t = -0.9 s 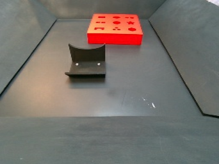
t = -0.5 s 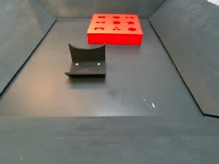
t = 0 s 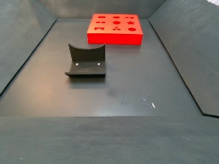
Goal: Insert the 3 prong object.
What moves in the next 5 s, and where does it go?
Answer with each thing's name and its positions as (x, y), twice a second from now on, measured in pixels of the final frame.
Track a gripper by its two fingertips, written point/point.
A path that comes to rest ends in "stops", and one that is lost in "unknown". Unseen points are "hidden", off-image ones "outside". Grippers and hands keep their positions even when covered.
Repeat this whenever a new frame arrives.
brown three-prong peg: hidden hidden hidden (113, 4) (115, 9) (116, 12) (115, 15) stops
robot gripper: outside outside outside (106, 1)/(119, 1) (109, 6)/(121, 6) (110, 9)/(122, 9) (109, 13)/(122, 13) stops

